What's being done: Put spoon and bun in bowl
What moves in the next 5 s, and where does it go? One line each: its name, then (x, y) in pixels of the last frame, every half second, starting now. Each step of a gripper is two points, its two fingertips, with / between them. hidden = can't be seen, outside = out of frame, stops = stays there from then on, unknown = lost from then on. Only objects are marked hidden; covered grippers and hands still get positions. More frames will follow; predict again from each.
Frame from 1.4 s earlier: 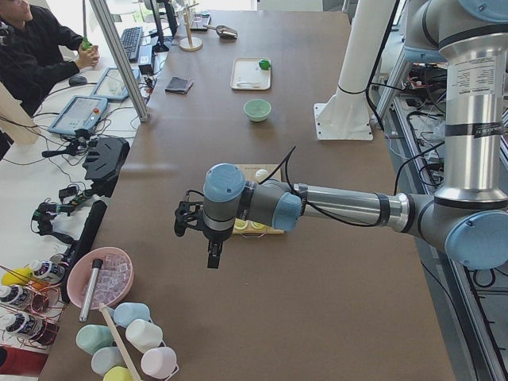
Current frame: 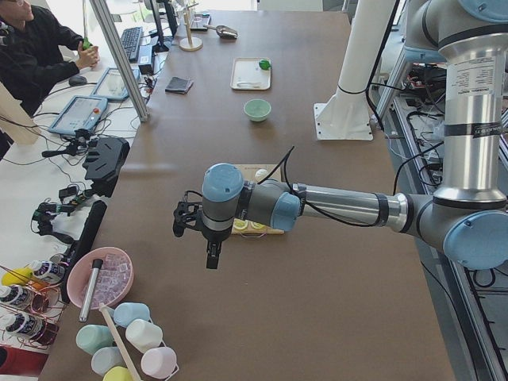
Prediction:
robot's left gripper: (212, 264)/(216, 236) (211, 262)/(215, 234) (202, 245)/(209, 219) (193, 204)/(202, 182) (192, 178)/(199, 158) (191, 186)/(198, 167) stops
robot's right gripper: (260, 4)/outside (260, 4)/outside (256, 4)/outside (248, 10)/(245, 4) (241, 29)/(240, 23) (240, 56)/(242, 48) (242, 75)/(244, 67) (243, 82)/(245, 75) (245, 86)/(246, 79) (246, 85)/(247, 84) (243, 80)/(243, 79)

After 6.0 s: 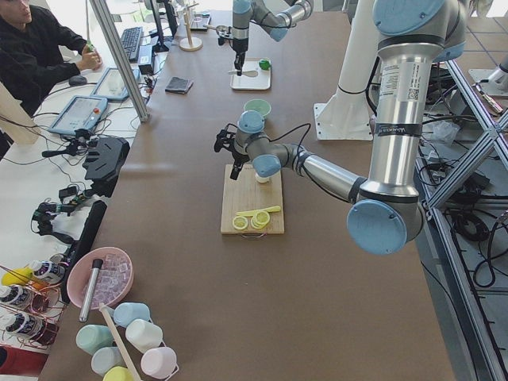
white spoon: (245, 73) (248, 79) (250, 85) (252, 92) (250, 102) (249, 107) (249, 109) (249, 110) (249, 110) (249, 110) hidden
white bun: (263, 175) (263, 175) (263, 175) (264, 174) (264, 167) (262, 151) (259, 129) (259, 109) (263, 96) (261, 99) hidden
robot's left gripper: (234, 178)/(242, 161) (250, 180)/(256, 164) (255, 180)/(261, 167) (259, 175)/(261, 171) (259, 164)/(260, 161) (256, 162)/(257, 160) (249, 141)/(250, 140) (248, 104)/(248, 102) (257, 98)/(257, 96) (255, 100)/(256, 99) (250, 105)/(253, 95)
robot's right gripper: (239, 76)/(240, 76) (243, 83)/(244, 83) (246, 89)/(246, 89) (245, 92)/(245, 92) (242, 99)/(243, 99) (241, 105)/(243, 101) (239, 94)/(242, 86) (237, 75)/(239, 67) (238, 67)/(239, 59) (241, 64)/(242, 57) (242, 63)/(243, 56)

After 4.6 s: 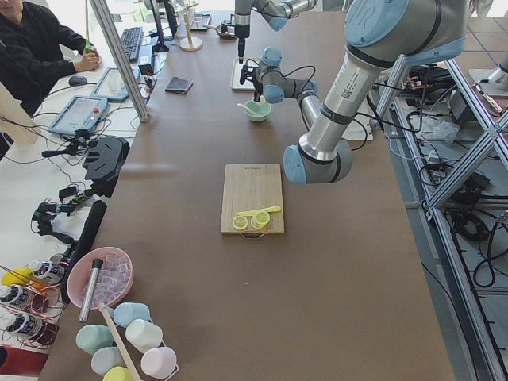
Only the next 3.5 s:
robot's left gripper: (255, 101)/(255, 99) (250, 105)/(253, 93) (235, 121)/(241, 106) (221, 156)/(230, 140) (204, 200)/(216, 181) (204, 231)/(217, 209) (211, 257)/(220, 232) (212, 264)/(219, 237)
robot's right gripper: (241, 64)/(242, 57) (242, 63)/(243, 56) (244, 57)/(243, 50) (244, 40)/(243, 33) (247, 27)/(245, 20) (248, 21)/(248, 14) (251, 13)/(251, 6) (253, 11)/(253, 5)

